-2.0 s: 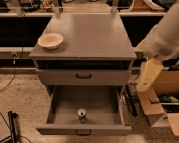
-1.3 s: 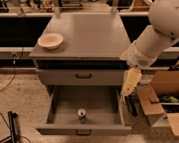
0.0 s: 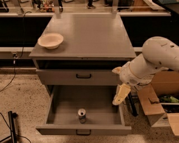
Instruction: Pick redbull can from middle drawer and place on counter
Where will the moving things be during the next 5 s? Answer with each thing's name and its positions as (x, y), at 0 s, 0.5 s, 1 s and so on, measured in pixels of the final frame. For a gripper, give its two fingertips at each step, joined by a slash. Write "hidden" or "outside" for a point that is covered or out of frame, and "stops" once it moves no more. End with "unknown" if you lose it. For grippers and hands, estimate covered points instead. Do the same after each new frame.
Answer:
robot gripper: (115, 104)/(112, 71) (112, 106)/(108, 75) (104, 114)/(101, 83) (97, 120)/(94, 90) (95, 119)/(93, 89) (90, 117)/(91, 88) (87, 118)/(90, 89) (86, 118)/(88, 91) (85, 120)/(88, 93) (83, 123)/(85, 96) (81, 121)/(82, 101)

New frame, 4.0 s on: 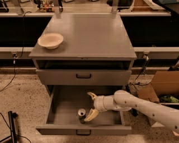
redbull can: (82, 116) (82, 116) (82, 115) (82, 115) (83, 112) (85, 107) (92, 95) (97, 84) (99, 77) (99, 66) (99, 56)
robot gripper: (85, 120)/(88, 93) (83, 123)/(85, 96) (81, 121)/(82, 101) (79, 116)/(80, 106) (80, 113)/(80, 104) (84, 108)/(83, 99) (90, 97)/(89, 87) (96, 85)/(93, 75) (97, 78)/(95, 67) (96, 66)/(94, 56) (96, 54)/(94, 45)

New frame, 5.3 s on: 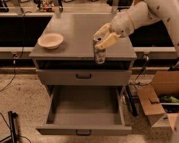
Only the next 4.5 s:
redbull can: (99, 49) (103, 40) (107, 31) (105, 29) (105, 28) (105, 29) (106, 31) (106, 35) (106, 37) (107, 38)
robot gripper: (96, 47)/(94, 37) (100, 37)/(99, 28) (103, 28)/(104, 18) (101, 25)/(102, 16) (101, 24)/(102, 15) (101, 25)/(102, 16) (102, 28)/(103, 19) (102, 31)/(103, 23) (102, 34)/(104, 26) (101, 36)/(105, 27)

